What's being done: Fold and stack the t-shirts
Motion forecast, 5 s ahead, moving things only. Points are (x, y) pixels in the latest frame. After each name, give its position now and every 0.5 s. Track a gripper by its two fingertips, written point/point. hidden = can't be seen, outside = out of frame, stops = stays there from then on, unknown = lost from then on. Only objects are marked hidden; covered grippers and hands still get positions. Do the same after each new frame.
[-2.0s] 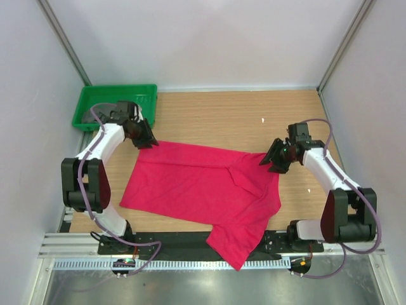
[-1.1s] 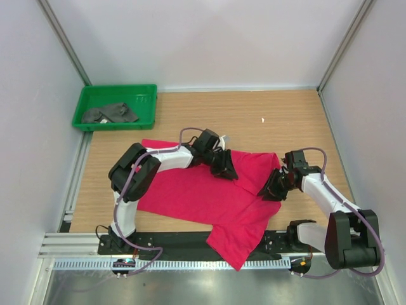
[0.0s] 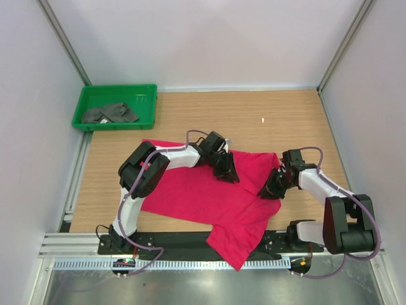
robot's left gripper: (235, 182)/(239, 181) (236, 181)/(238, 181) (237, 181)/(237, 181) (231, 182)/(231, 182) (229, 181)/(229, 181) (229, 176)/(229, 176) (229, 163)/(235, 162) (221, 182)/(228, 181) (229, 185)/(229, 185) (226, 184)/(226, 184) (223, 186)/(223, 186)
robot's right gripper: (258, 195)/(261, 197) (258, 190)/(261, 193) (259, 192)/(259, 192) (258, 193)/(258, 194) (257, 198)/(257, 198) (256, 195)/(256, 195) (256, 194)/(256, 194) (256, 195)/(256, 195) (256, 197)/(256, 197) (258, 201)/(258, 201) (255, 207)/(256, 207)

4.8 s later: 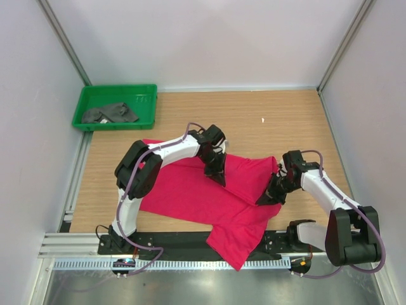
red t-shirt: (209, 194) (208, 194) (208, 194) (208, 194) (209, 193) (212, 189) (215, 186) stops
robot's left gripper: (225, 185)/(225, 185) (215, 184)/(221, 184) (177, 141)/(181, 139) (163, 145)/(166, 143) (162, 151)/(165, 150) (161, 152)/(164, 151) (147, 145)/(156, 141) (145, 154)/(153, 150) (145, 157)/(152, 154) (170, 164)/(177, 161) (171, 164)/(178, 161)
robot's right gripper: (257, 204)/(257, 204) (255, 200)/(262, 206) (273, 157)/(280, 164) (270, 155)/(276, 162) (275, 158)/(275, 158) (282, 149)/(282, 149) (285, 135)/(290, 139) (268, 148)/(274, 152) (258, 174)/(266, 178) (254, 185)/(261, 191) (253, 187)/(258, 190)

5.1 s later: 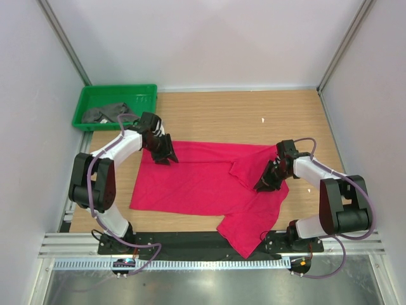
robot's left gripper: (171, 164)/(178, 161) (168, 158)/(174, 155) (162, 151)/(168, 148) (159, 152)/(165, 149) (155, 154)/(161, 150) (149, 157)/(156, 154) (149, 164)/(155, 161) (148, 164)/(153, 161) (140, 156)/(147, 152) (143, 161)/(150, 157) (146, 160)/(146, 159)
robot's right gripper: (255, 188)/(257, 190) (260, 188)/(260, 188) (261, 195)/(261, 195) (257, 202)/(258, 202) (274, 155)/(281, 162) (276, 150)/(283, 157) (283, 153)/(283, 153) (285, 150)/(285, 151) (278, 132)/(284, 135) (276, 141)/(283, 146) (269, 163)/(274, 166)

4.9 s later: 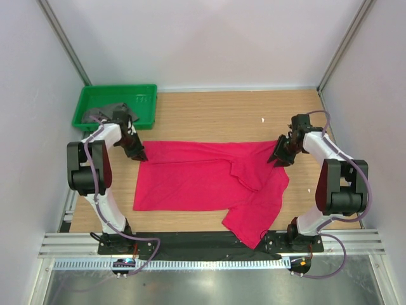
robot's left gripper: (145, 160)/(147, 159) (146, 157)/(146, 157) (146, 158)/(146, 157) (146, 158)/(146, 158) (145, 158)/(145, 158) (145, 159)/(145, 159) (138, 160)/(145, 156) (137, 146)/(147, 140) (140, 148)/(149, 144) (144, 146)/(144, 145) (139, 142)/(139, 142)
robot's right gripper: (269, 162)/(274, 165) (268, 162)/(273, 165) (260, 182)/(266, 185) (257, 187)/(262, 190) (263, 192)/(263, 192) (271, 192)/(271, 192) (269, 177)/(276, 181) (275, 139)/(283, 143) (274, 141)/(282, 144) (277, 143)/(278, 143) (276, 136)/(278, 137)

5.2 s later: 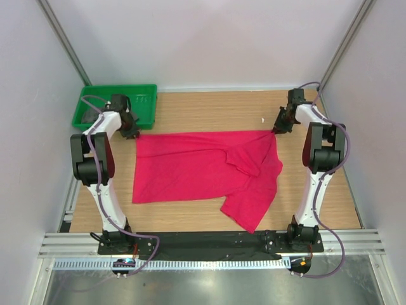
red t-shirt: (213, 171) (214, 170) (214, 170) (214, 170) (214, 170) (214, 170) (214, 170) (215, 170) (215, 168) (211, 159) (210, 154)
robot's left gripper: (135, 137)/(137, 136) (121, 145)/(133, 137) (133, 195)/(140, 187) (135, 202)/(140, 193) (134, 202)/(139, 194) (135, 204)/(139, 198) (135, 204)/(138, 199) (136, 201)/(137, 200) (135, 199)/(135, 199) (132, 179)/(132, 179) (134, 164)/(134, 164)
robot's right gripper: (274, 132)/(275, 133) (279, 129)/(290, 134) (255, 175)/(264, 179) (260, 196)/(270, 202) (265, 204)/(274, 210) (264, 203)/(273, 209) (266, 206)/(269, 208) (267, 206)/(267, 206) (274, 197)/(274, 197) (275, 169)/(275, 169) (272, 152)/(272, 152)

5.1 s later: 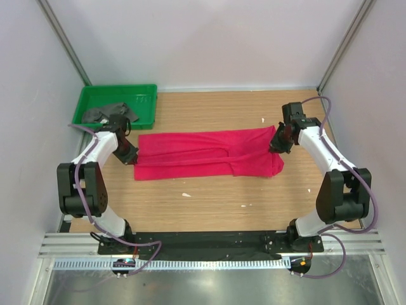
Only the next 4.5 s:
robot's left gripper: (135, 163)/(135, 163) (137, 156)/(137, 156) (138, 155)/(138, 155) (138, 154)/(138, 154) (129, 154)/(140, 145) (143, 158)/(156, 150) (153, 168)/(161, 162) (152, 170)/(160, 165) (152, 170)/(159, 165) (142, 163)/(154, 156)
robot's right gripper: (271, 151)/(271, 151) (270, 149)/(270, 149) (269, 147)/(269, 147) (268, 143)/(268, 143) (268, 138)/(271, 139) (272, 147)/(282, 153) (275, 163)/(279, 167) (274, 163)/(279, 166) (285, 168)/(285, 168) (278, 159)/(286, 165)

